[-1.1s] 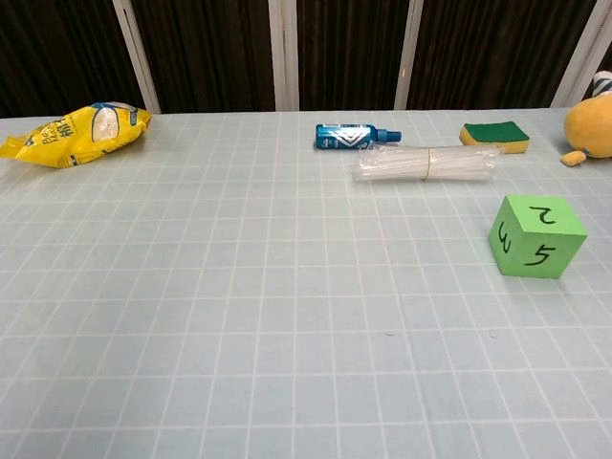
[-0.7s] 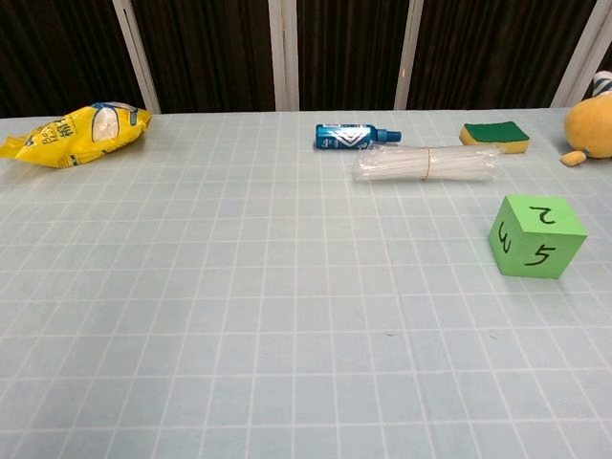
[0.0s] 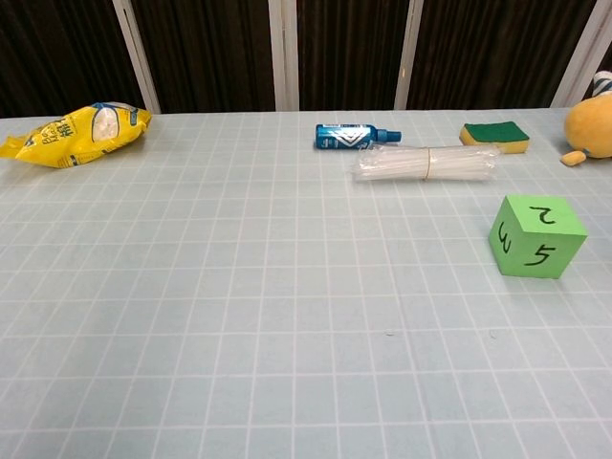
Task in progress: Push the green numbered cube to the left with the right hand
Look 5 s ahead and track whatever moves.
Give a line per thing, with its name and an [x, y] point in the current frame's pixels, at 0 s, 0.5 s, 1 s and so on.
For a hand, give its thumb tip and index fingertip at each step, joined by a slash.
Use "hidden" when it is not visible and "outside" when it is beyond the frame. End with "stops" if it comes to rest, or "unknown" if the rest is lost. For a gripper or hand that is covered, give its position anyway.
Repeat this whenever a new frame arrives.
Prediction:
green numbered cube: [536, 236] [536, 236] [536, 236] [536, 236] [536, 236] [536, 236] [537, 236] [539, 240] [535, 253] [532, 265] [528, 275]
right robot hand: outside outside [610, 234]/[572, 171] [600, 233]/[555, 171] [591, 233]/[543, 178] [594, 236]/[549, 191] [600, 245]/[555, 200] [609, 254]/[561, 206] [610, 276]/[567, 225] [610, 301]/[570, 248] [610, 330]/[571, 275]

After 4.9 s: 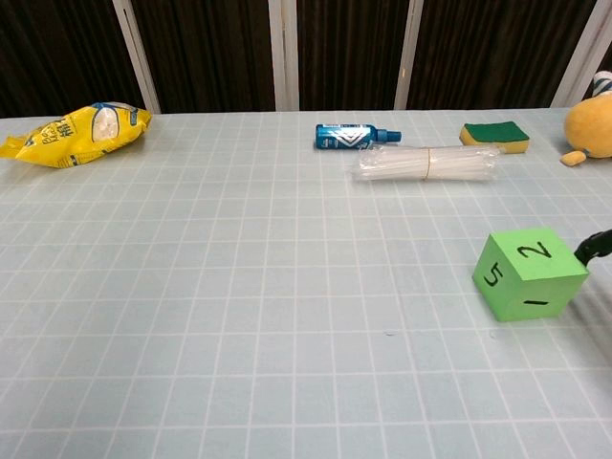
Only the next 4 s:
green numbered cube: [530, 273] [516, 286] [488, 285] [468, 273] [456, 280] [447, 274] [459, 284] stops
right robot hand: [610, 325]/[573, 270] [610, 361]/[559, 313] [610, 378]/[519, 330] [570, 365]/[487, 317] [542, 373]/[456, 326] [527, 351]/[443, 307] [610, 359]/[549, 315] outside outside

